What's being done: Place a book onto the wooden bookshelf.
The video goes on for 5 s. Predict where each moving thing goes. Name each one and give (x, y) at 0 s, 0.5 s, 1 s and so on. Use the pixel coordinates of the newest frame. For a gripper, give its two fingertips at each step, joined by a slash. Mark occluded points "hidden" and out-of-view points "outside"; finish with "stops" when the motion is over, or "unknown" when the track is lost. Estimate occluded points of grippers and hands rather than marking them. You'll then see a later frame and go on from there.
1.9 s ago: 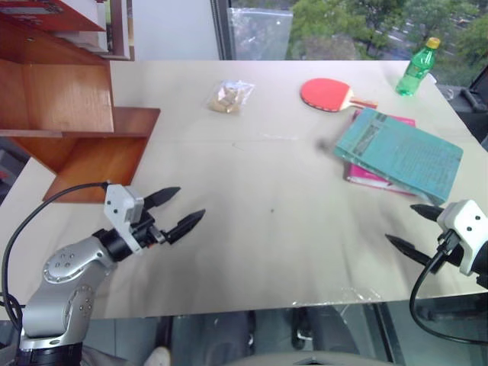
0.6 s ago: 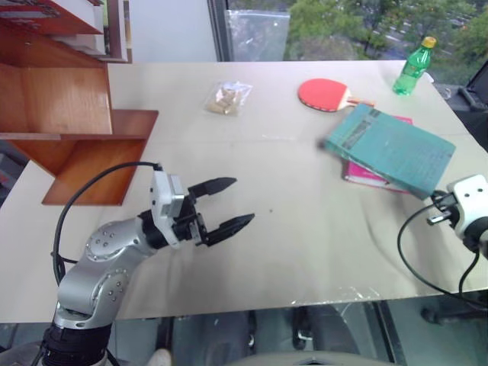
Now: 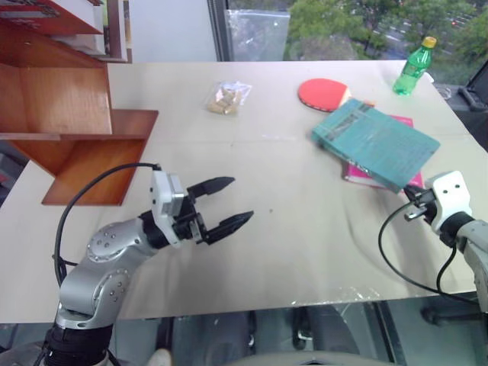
teal book: (375, 145) (371, 143) (361, 140) (351, 137) (350, 136) (352, 136) (353, 137) (355, 137) (355, 142) stops
pink book: (380, 152) (378, 152) (371, 152) (364, 152) (363, 152) (366, 153) (367, 154) (369, 155) (369, 161) stops
left gripper: (235, 178)/(254, 212) (242, 178)/(261, 210) (243, 178)/(262, 209) (243, 178)/(263, 208) (243, 178)/(263, 207) (243, 177)/(263, 207) (244, 175)/(264, 206) (246, 173)/(266, 204) (245, 175)/(265, 206) (243, 176)/(263, 207) (248, 176)/(266, 206)
right gripper: (405, 185)/(403, 189) (431, 172)/(429, 176) (412, 176)/(409, 180) (393, 180)/(390, 185) (390, 171)/(385, 175) (382, 173)/(375, 180) (380, 181)/(367, 193) (385, 185)/(366, 198) (384, 189)/(360, 200) (352, 212)/(323, 226) (377, 135)/(358, 146)

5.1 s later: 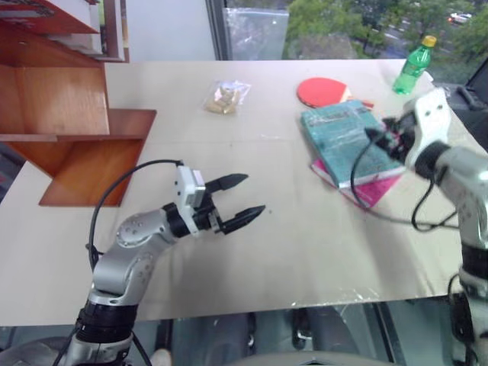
teal book: (355, 144) (355, 144) (352, 151) (355, 167) (362, 169) (362, 164) (363, 169) (358, 168) (319, 152) (256, 129) (199, 112)
left gripper: (249, 175)/(266, 206) (246, 179)/(266, 209) (242, 178)/(262, 207) (251, 179)/(270, 204) (282, 177)/(297, 185) (332, 171)/(339, 169) (340, 177)/(347, 167) (329, 180)/(335, 171) (295, 169)/(299, 159) (234, 154)/(243, 153) outside
right gripper: (382, 120)/(364, 130) (392, 118)/(378, 122) (380, 135)/(368, 143) (389, 152)/(374, 163) (422, 175)/(394, 203) (415, 195)/(380, 230) (409, 187)/(374, 222) (411, 186)/(376, 220) (396, 167)/(366, 203) (368, 141)/(344, 178) (353, 124)/(333, 163)

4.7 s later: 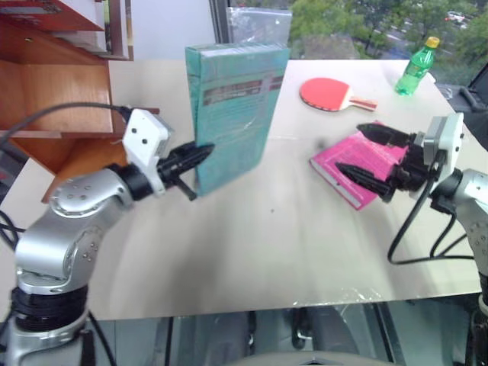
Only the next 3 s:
teal book: (235, 114) (175, 110) (116, 105) (68, 108) (65, 121) (63, 135) (67, 133)
left gripper: (202, 143)/(215, 145) outside outside outside outside (11, 191)/(47, 226) (138, 163)/(152, 170)
right gripper: (356, 127)/(335, 163) (351, 123)/(332, 163) (345, 119)/(330, 162) (337, 118)/(325, 163) (322, 119)/(313, 165) (307, 120)/(302, 167) (321, 125)/(311, 173)

